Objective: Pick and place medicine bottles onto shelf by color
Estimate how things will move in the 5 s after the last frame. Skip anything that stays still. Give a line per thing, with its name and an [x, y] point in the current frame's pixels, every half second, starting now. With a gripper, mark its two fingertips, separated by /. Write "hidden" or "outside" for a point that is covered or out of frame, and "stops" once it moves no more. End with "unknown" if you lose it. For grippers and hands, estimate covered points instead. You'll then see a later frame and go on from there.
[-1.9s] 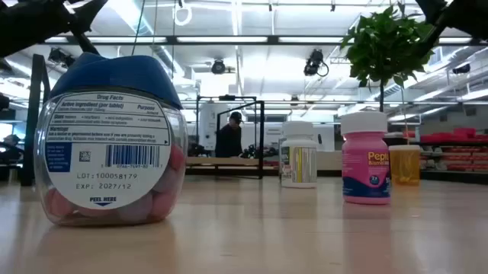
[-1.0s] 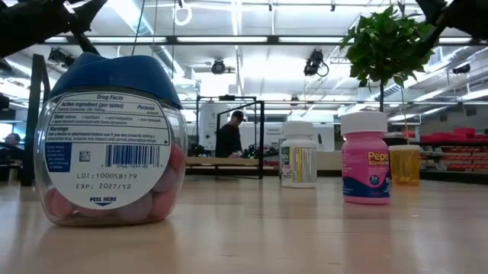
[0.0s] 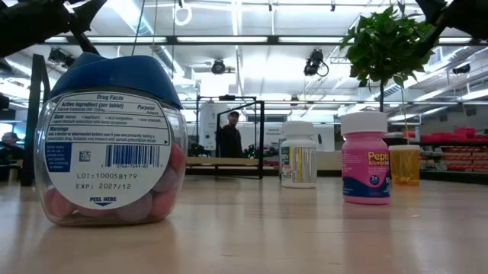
robot's left gripper: outside outside outside outside outside outside outside outside [184, 17]/outside [163, 32]/[138, 1] [159, 79]/[137, 58]
robot's right gripper: outside outside outside outside [402, 1]/[402, 1] [402, 1]/[402, 1] outside outside outside outside outside

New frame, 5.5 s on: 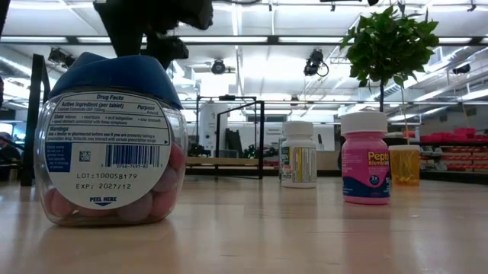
robot's left gripper: [151, 95]/[128, 80] [156, 98]/[132, 84] [148, 95]/[131, 85] [128, 81]/[117, 70] [135, 66]/[118, 40] [114, 98]/[95, 80] [121, 112]/[105, 100] [116, 111]/[101, 99] [110, 112]/[100, 104] [117, 86]/[110, 76] [124, 76]/[124, 70]

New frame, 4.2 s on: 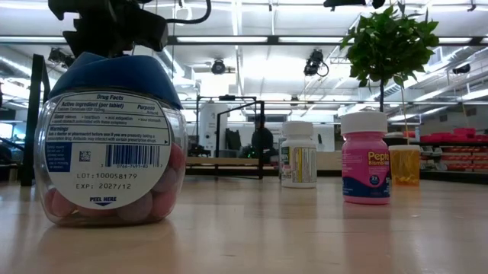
robot's left gripper: [110, 110]/[99, 102] [121, 79]/[117, 70] [111, 82]/[113, 78] [92, 101]/[97, 99] [84, 104]/[89, 99] [81, 104]/[88, 100] [98, 69]/[107, 57] [104, 25]/outside [38, 11]/outside outside outside
robot's right gripper: outside/[324, 6] outside/[324, 6] outside/[325, 7] [314, 0]/[325, 10] [314, 0]/[325, 10] [314, 0]/[325, 10] [314, 0]/[325, 10] [317, 2]/[330, 13] [319, 16]/[330, 31] [330, 30]/[339, 45] [330, 29]/[339, 45]

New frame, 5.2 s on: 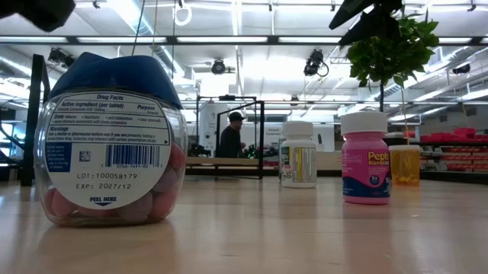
robot's left gripper: outside outside outside outside [105, 57]/[113, 41] [115, 98]/[107, 93] [100, 112]/[83, 108] [95, 110]/[75, 106] [96, 114]/[75, 107] [90, 112]/[67, 103] [133, 59]/[118, 44]

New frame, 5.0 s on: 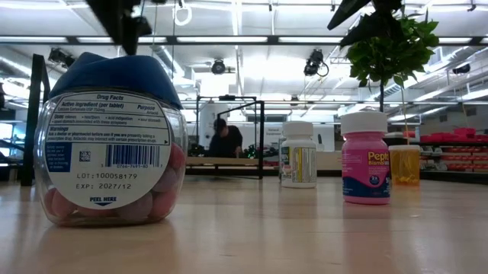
clear antacid jar with blue lid: [111, 141] [111, 141] [111, 141] [111, 141] [135, 128] [156, 113] [162, 95] [145, 104] [139, 126] [138, 134] [140, 134]
robot's left gripper: [133, 59]/[118, 44] outside [131, 36]/outside [139, 111]/[94, 57] [128, 147]/[100, 124] [177, 111]/[179, 88] [171, 90]/[168, 85] [147, 102]/[148, 99] [138, 126]/[139, 125] [140, 130]/[143, 129] [140, 131]/[144, 129]
robot's right gripper: [329, 30]/[340, 46] [330, 28]/[340, 45] [336, 18]/[343, 39] [340, 12]/[347, 34] [340, 14]/[346, 35] [340, 14]/[346, 35] [341, 13]/[348, 35] [339, 16]/[347, 37] stops

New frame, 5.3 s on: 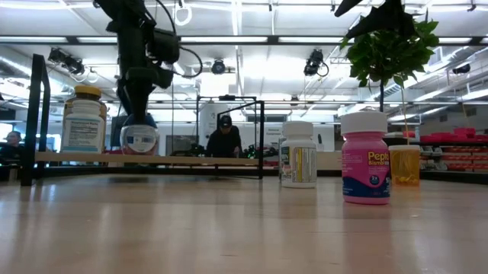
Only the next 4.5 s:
white bottle with yellow-striped label: [299, 155] [299, 155] [299, 155] [299, 155] [299, 155] [299, 155] [300, 155] [236, 116] [175, 103] [141, 117]
robot's left gripper: [136, 125]/[142, 122] [183, 78]/[190, 69] [246, 46]/[254, 30] [294, 86]/[310, 71] [290, 123]/[310, 113] [298, 136]/[321, 128] [298, 137]/[312, 132] [242, 104]/[252, 96] [185, 87]/[190, 81] [149, 106]/[155, 102]
robot's right gripper: [336, 17]/[346, 38] [336, 17]/[346, 38] [341, 12]/[349, 35] outside/[365, 14] outside/[366, 13] outside/[366, 14] outside/[366, 14] outside/[364, 15] outside/[359, 17] outside/[359, 17]

